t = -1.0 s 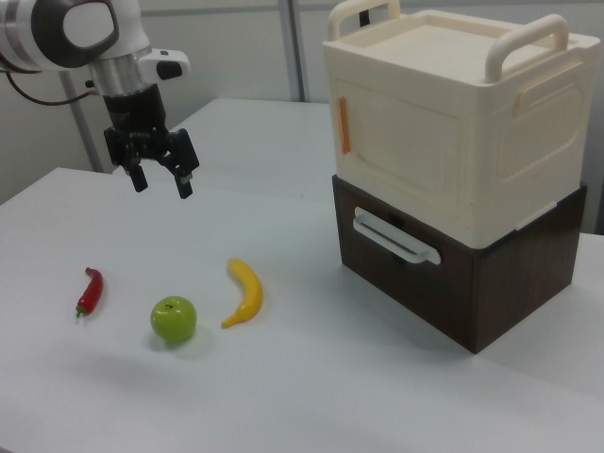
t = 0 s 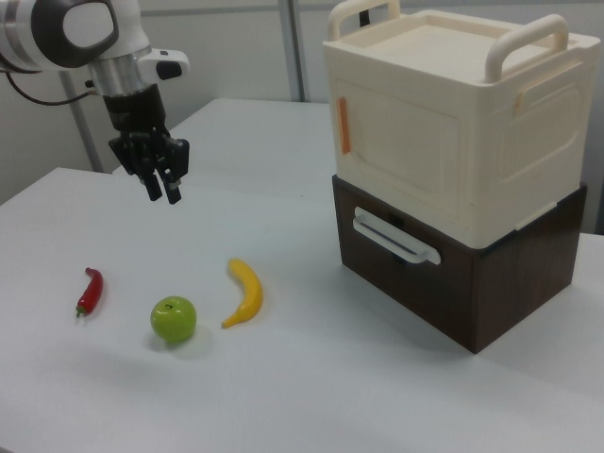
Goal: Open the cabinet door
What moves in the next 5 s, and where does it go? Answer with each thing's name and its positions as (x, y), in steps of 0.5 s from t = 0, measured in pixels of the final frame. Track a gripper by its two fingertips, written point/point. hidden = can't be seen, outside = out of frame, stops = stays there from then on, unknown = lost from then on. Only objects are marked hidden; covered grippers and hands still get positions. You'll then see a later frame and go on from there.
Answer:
gripper: (177, 200)/(158, 198) (169, 200)/(168, 200) (217, 188)/(209, 185) (281, 158)/(260, 148) (337, 138)/(314, 128) (353, 129)/(329, 118) (355, 129)/(334, 118) (351, 128)/(337, 121) (344, 125)/(340, 123) (343, 125)/(339, 123) (331, 130)/(327, 128)

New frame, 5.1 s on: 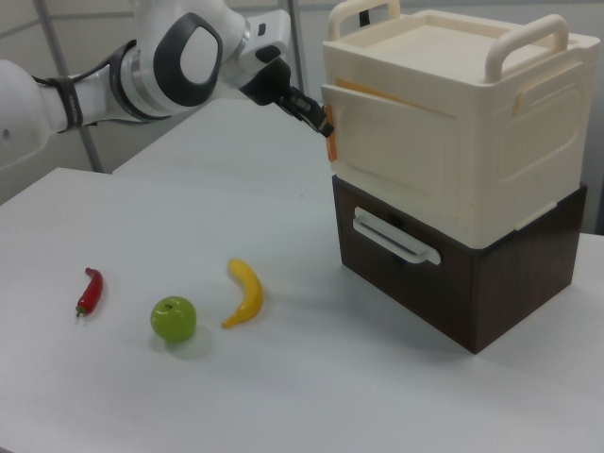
cream cabinet door with orange handle: (393, 150) (390, 151) (389, 152) (387, 153) (386, 154) (378, 159) (370, 164) (367, 172) (369, 184) (370, 196) (384, 208)
gripper: (330, 131)/(322, 127) (320, 116)/(294, 103) (321, 73)/(292, 60) (340, 80)/(308, 66) (344, 90)/(313, 77) (333, 103)/(300, 99) (327, 119)/(285, 122) (317, 109)/(274, 111) (314, 113)/(272, 114) (331, 149)/(285, 151) (299, 155)/(252, 156)

